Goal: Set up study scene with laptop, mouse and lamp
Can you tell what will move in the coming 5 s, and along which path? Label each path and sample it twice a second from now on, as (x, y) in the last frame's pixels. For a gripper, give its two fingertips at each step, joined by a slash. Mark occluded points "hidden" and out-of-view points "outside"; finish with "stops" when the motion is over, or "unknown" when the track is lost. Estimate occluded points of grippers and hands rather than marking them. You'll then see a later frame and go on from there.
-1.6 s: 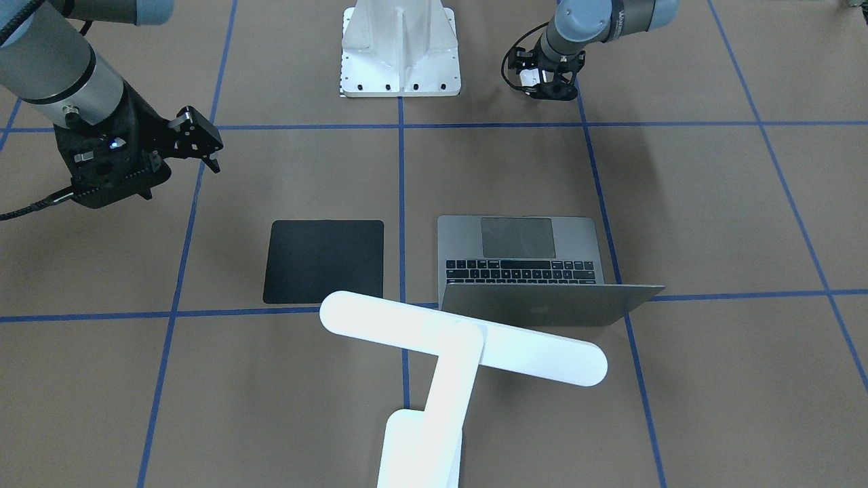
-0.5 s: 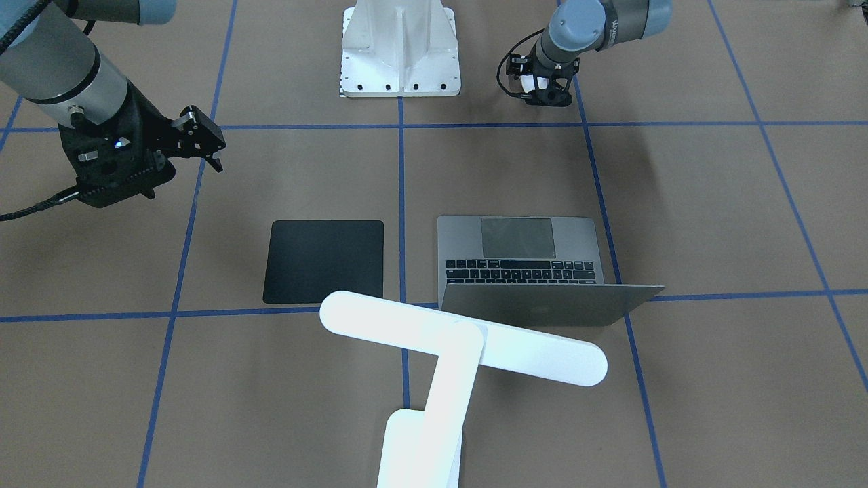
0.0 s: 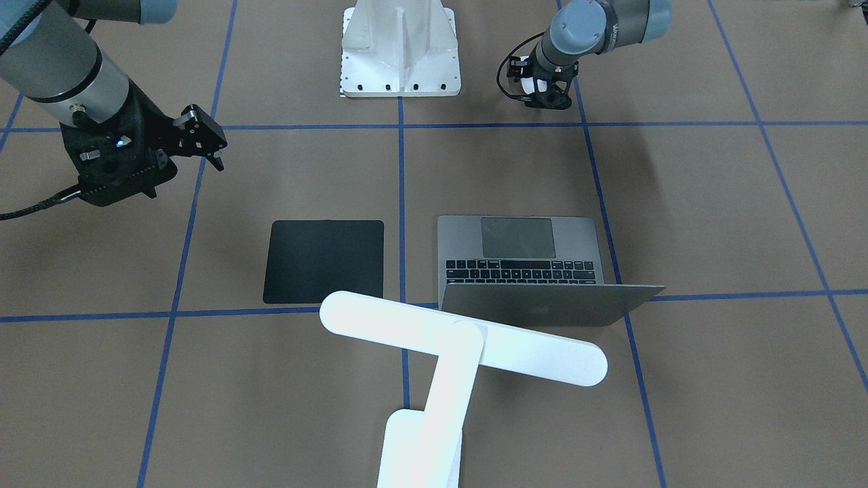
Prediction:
white computer mouse: (530, 81) (530, 81) (530, 81) (529, 82) (530, 84) (531, 86) (545, 100) (528, 123) (503, 149) (469, 175) (416, 199)
robot's left gripper: (548, 80)/(518, 77) (546, 78)/(518, 76) (545, 78)/(518, 76) (542, 79)/(518, 77) (542, 79)/(517, 77) (542, 80)/(518, 78) (553, 98)/(527, 96) (560, 124)/(533, 120) (530, 151)/(501, 145) (483, 178)/(452, 173) (417, 202)/(385, 198)
robot's right gripper: (218, 167)/(157, 192) (218, 166)/(157, 191) (218, 166)/(157, 191) (216, 167)/(155, 192) (216, 167)/(154, 192) (214, 165)/(152, 190) (204, 165)/(142, 189) (181, 169)/(117, 191) (139, 174)/(73, 191) (79, 173)/(11, 184) (38, 166)/outside

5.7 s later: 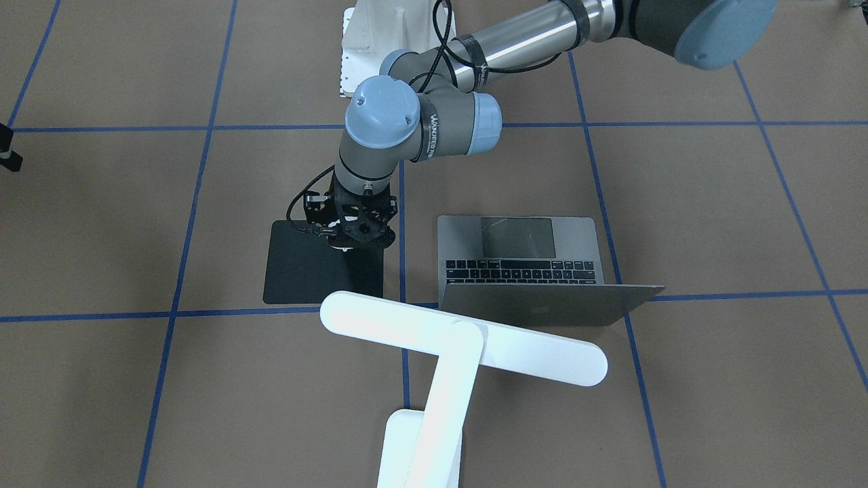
white computer mouse: (345, 232) (342, 241) (346, 247) (351, 254) (356, 260) stops
robot's left gripper: (361, 230)/(328, 228) (358, 238)/(325, 236) (368, 247)/(336, 245) (372, 249)/(340, 248) (373, 250)/(341, 248) (376, 249)/(340, 248) (396, 236)/(348, 235) (453, 198)/(403, 193) (540, 189)/(488, 179) (710, 210)/(656, 192) outside/(821, 185)
robot's right gripper: (17, 165)/outside (9, 164)/outside (7, 163)/outside (6, 162)/outside (5, 162)/outside outside outside outside outside outside outside

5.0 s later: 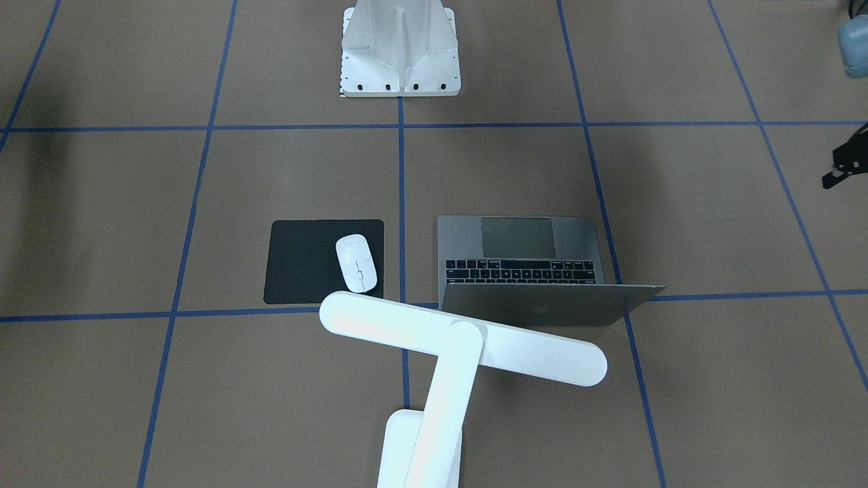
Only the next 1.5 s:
robot's left gripper: outside/(822, 185) outside outside outside

